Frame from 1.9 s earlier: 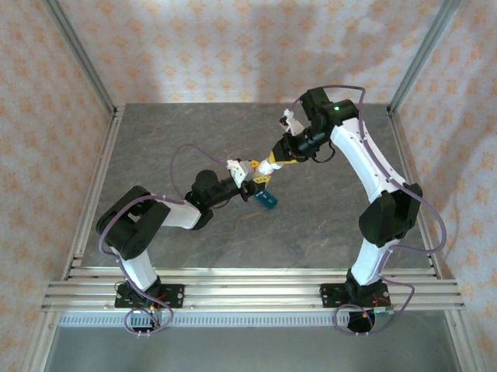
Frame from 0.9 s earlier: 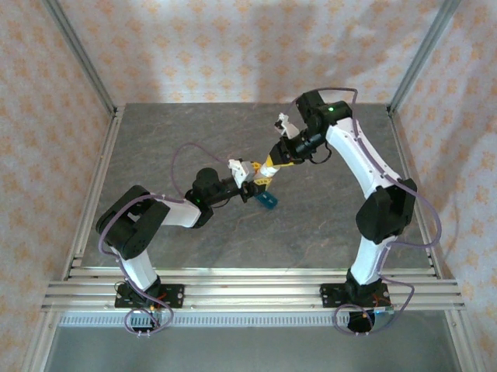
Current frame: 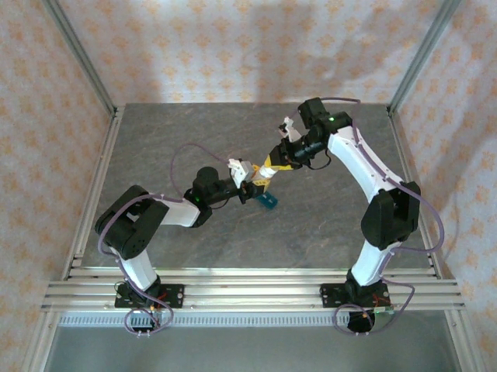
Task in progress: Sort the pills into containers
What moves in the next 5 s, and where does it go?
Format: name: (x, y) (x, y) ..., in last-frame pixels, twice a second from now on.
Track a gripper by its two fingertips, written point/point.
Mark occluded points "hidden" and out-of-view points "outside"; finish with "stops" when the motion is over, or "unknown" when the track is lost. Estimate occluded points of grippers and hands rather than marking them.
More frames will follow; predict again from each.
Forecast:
white-capped pill bottle: (263, 176) (263, 173) (264, 168) stops
robot's left gripper: (264, 171)/(269, 180) (264, 168)/(270, 177) (264, 164)/(270, 174) stops
robot's right gripper: (269, 166)/(275, 167) (263, 164)/(276, 168) (262, 144)/(283, 152) (288, 133)/(313, 144) (298, 144)/(323, 154) (291, 152)/(307, 164) (278, 151)/(291, 156) (269, 151)/(285, 154) (265, 153)/(282, 153) (264, 156)/(280, 156) (266, 157)/(275, 157)

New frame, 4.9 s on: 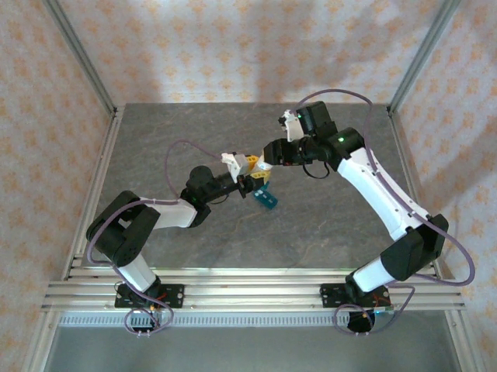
robot's right gripper: (265, 157)/(276, 157) (265, 157)/(273, 159) (262, 156)/(273, 159) (257, 148)/(279, 149) (263, 150)/(281, 145) (263, 157)/(272, 154) (265, 158)/(272, 159) (263, 154)/(275, 158) (266, 140)/(285, 141) (265, 157)/(282, 152) (265, 159)/(277, 155)

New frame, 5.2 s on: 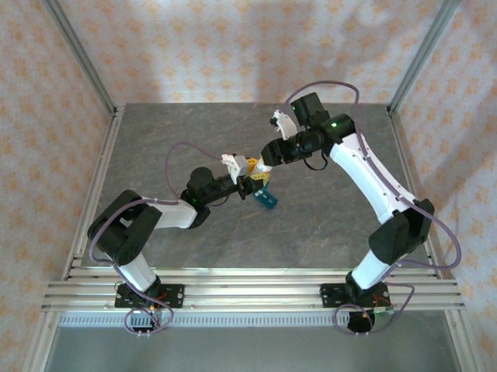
robot's right gripper: (264, 160)/(275, 156) (266, 160)/(274, 161) (263, 159)/(277, 163) (263, 148)/(285, 147) (261, 155)/(279, 151) (263, 159)/(277, 156) (265, 161)/(272, 160) (265, 163)/(272, 164) (263, 161)/(273, 163) (258, 154)/(277, 157) (262, 155)/(281, 153)

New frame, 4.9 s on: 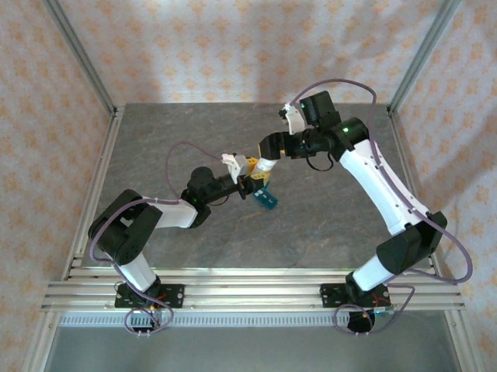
robot's right gripper: (261, 152)/(281, 150) (265, 159)/(279, 157) (266, 160)/(274, 159) (266, 162)/(273, 164) (264, 161)/(274, 164) (257, 145)/(277, 150) (264, 153)/(280, 150) (265, 157)/(275, 155) (267, 155)/(275, 154) (265, 152)/(280, 151) (266, 142)/(283, 140)

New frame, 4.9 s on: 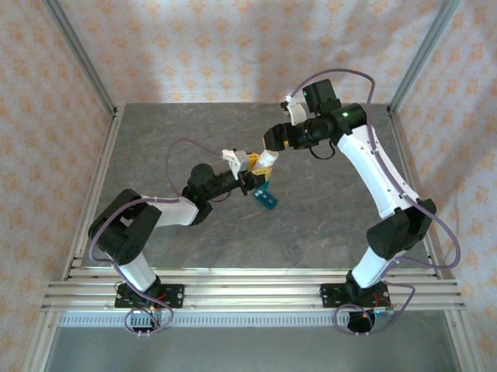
robot's left gripper: (264, 159)/(270, 168) (263, 154)/(269, 163) (264, 148)/(270, 158) stops
robot's right gripper: (266, 145)/(284, 143) (262, 135)/(281, 131) (262, 141)/(278, 137) (265, 146)/(274, 144) (263, 145)/(271, 145) (260, 144)/(271, 146) (249, 141)/(268, 144) (252, 134)/(274, 137) (264, 139)/(282, 137) (264, 142)/(279, 140) (264, 143)/(277, 141)

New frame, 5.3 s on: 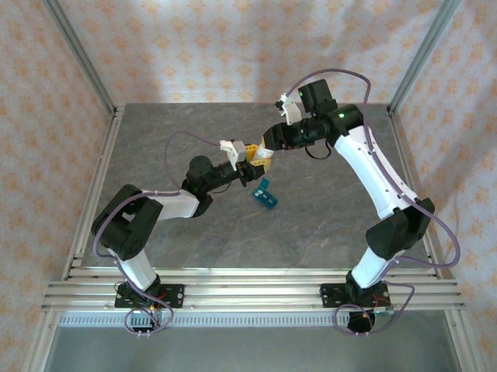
robot's right gripper: (264, 144)/(274, 143) (266, 145)/(273, 146) (266, 143)/(274, 146) (266, 143)/(276, 147) (261, 136)/(278, 143) (268, 129)/(289, 133) (275, 137)/(282, 138) (275, 141)/(281, 142) (272, 132)/(287, 135) (266, 135)/(286, 135) (266, 140)/(283, 140)

